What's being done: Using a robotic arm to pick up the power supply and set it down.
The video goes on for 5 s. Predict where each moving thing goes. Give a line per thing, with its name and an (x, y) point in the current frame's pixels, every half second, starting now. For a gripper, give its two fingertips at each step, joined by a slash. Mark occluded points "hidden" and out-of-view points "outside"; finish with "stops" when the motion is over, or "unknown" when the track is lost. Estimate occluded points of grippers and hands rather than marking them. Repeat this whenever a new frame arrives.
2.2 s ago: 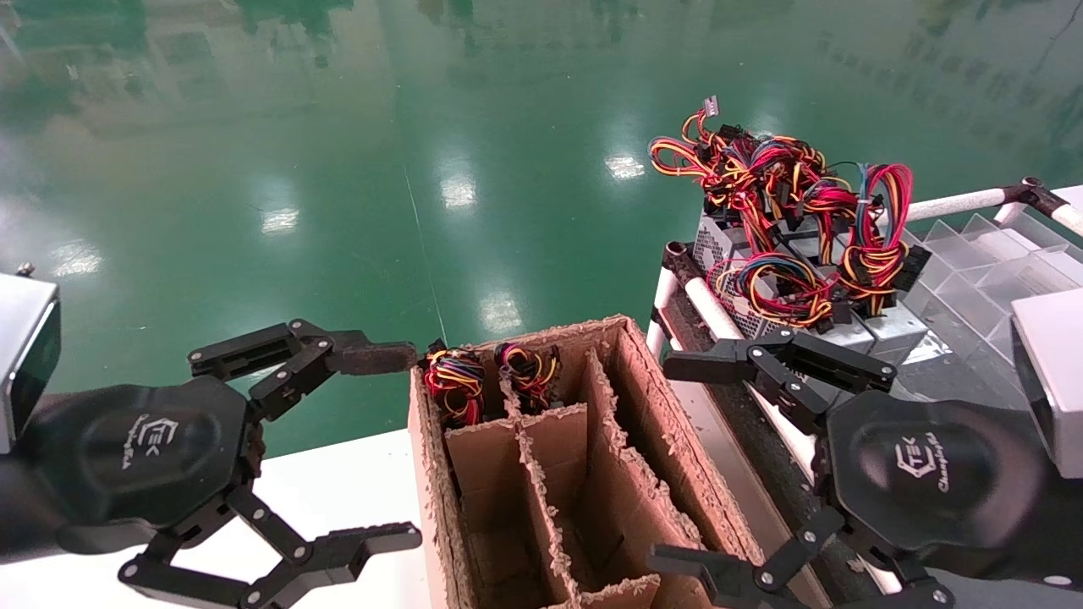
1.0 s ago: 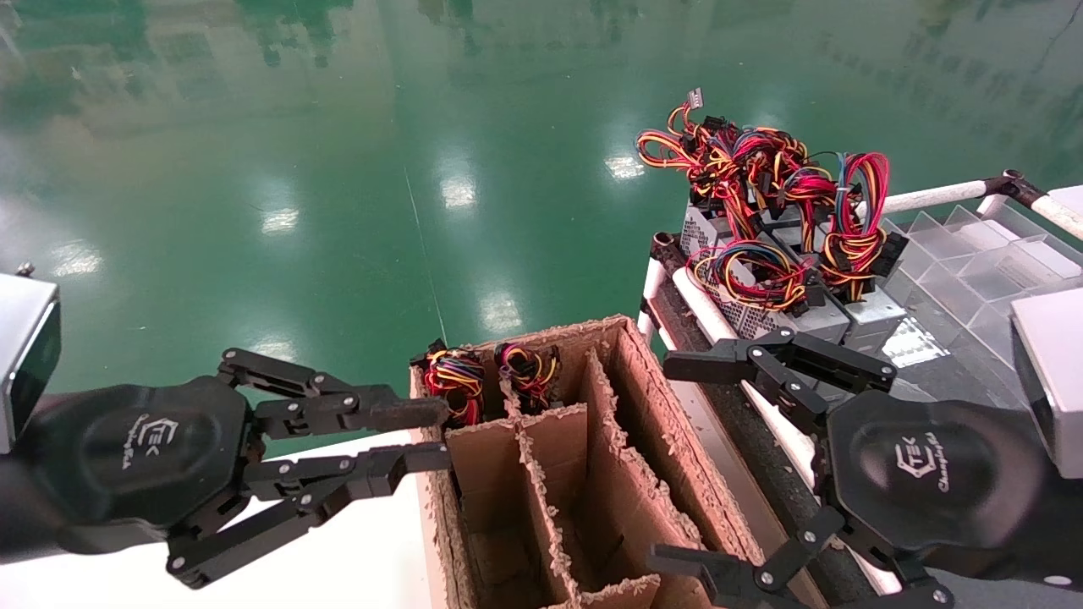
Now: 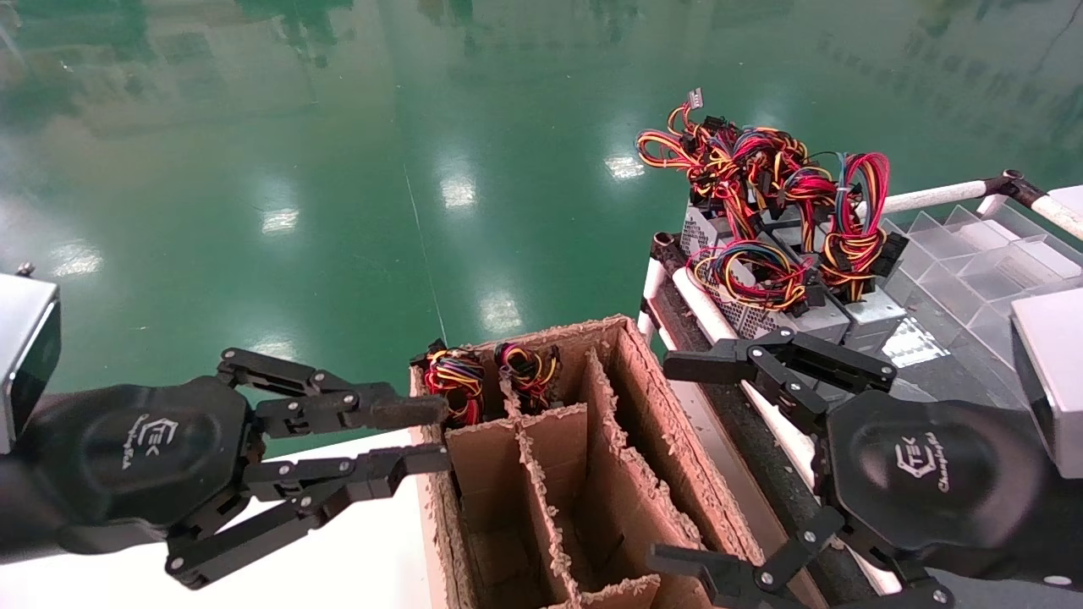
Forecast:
grey power supply with coloured cables: (540, 423) (540, 423) (540, 423) (540, 423) (540, 423) (540, 423) (540, 423) (540, 423) (541, 421) (545, 413) (579, 330)
robot's left gripper: (448, 448)/(448, 423) (441, 481)/(441, 394) (422, 522)/(425, 366) (410, 540)/(415, 355) stops
robot's right gripper: (653, 554)/(663, 401) (653, 540)/(664, 393) (619, 442)/(648, 340) (589, 406)/(624, 321) (531, 366)/(573, 310) (502, 379)/(541, 327) (495, 383)/(530, 330) (493, 389)/(517, 351) (498, 377)/(508, 363) (510, 343)/(515, 335) (560, 219)/(565, 212)

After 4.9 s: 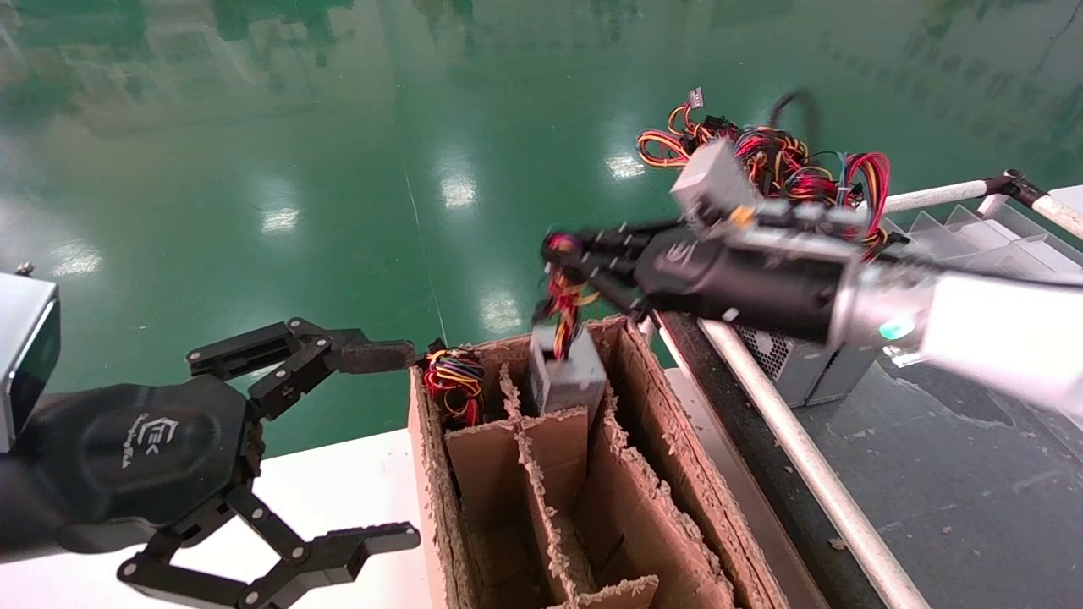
grey power supply with coloured cables: (567, 360) (628, 206) (785, 93) (997, 112) (1047, 271) (986, 321) (942, 331) (918, 323) (892, 310) stops
robot's right gripper: (546, 255)/(551, 247) (653, 21)/(660, 14) outside outside outside outside (1014, 171)/(1021, 166) (945, 184)/(952, 179) (898, 171)/(905, 166) (884, 179)/(891, 174) (906, 149)/(925, 136)

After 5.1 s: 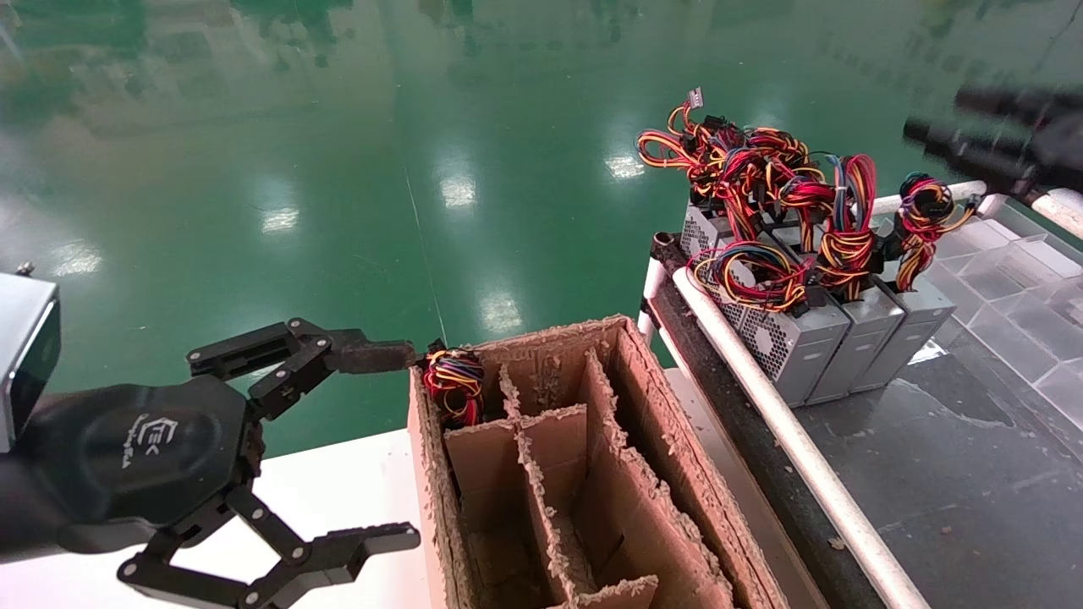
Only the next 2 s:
robot's right gripper: (909, 135)/(934, 119) (898, 105)/(948, 67) (837, 156)/(891, 98) (766, 243)/(806, 169) (691, 402)/(714, 293)

